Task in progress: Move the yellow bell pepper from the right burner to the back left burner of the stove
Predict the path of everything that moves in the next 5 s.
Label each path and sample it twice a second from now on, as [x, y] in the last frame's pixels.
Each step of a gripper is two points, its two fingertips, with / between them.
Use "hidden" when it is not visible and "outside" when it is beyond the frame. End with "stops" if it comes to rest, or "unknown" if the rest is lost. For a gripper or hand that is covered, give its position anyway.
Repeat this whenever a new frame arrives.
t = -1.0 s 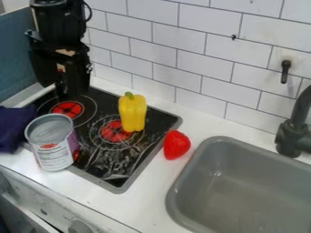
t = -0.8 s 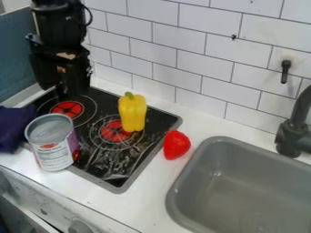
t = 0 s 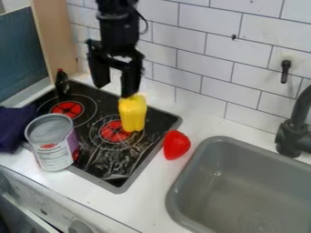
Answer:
yellow bell pepper: [132, 113] [132, 113] [135, 113] [135, 111] [124, 89] [105, 73] [90, 77] [78, 82] [78, 84] stops
black robot gripper: [102, 87]/[128, 96] [119, 98]/[144, 108] [128, 100]/[142, 106] [130, 97]/[136, 99] [118, 75]/[123, 76] [99, 59]/[104, 61] [85, 64]/[89, 65] [73, 68]/[78, 69] [72, 70]/[82, 72] [61, 64]/[84, 67] [43, 42]/[72, 48]

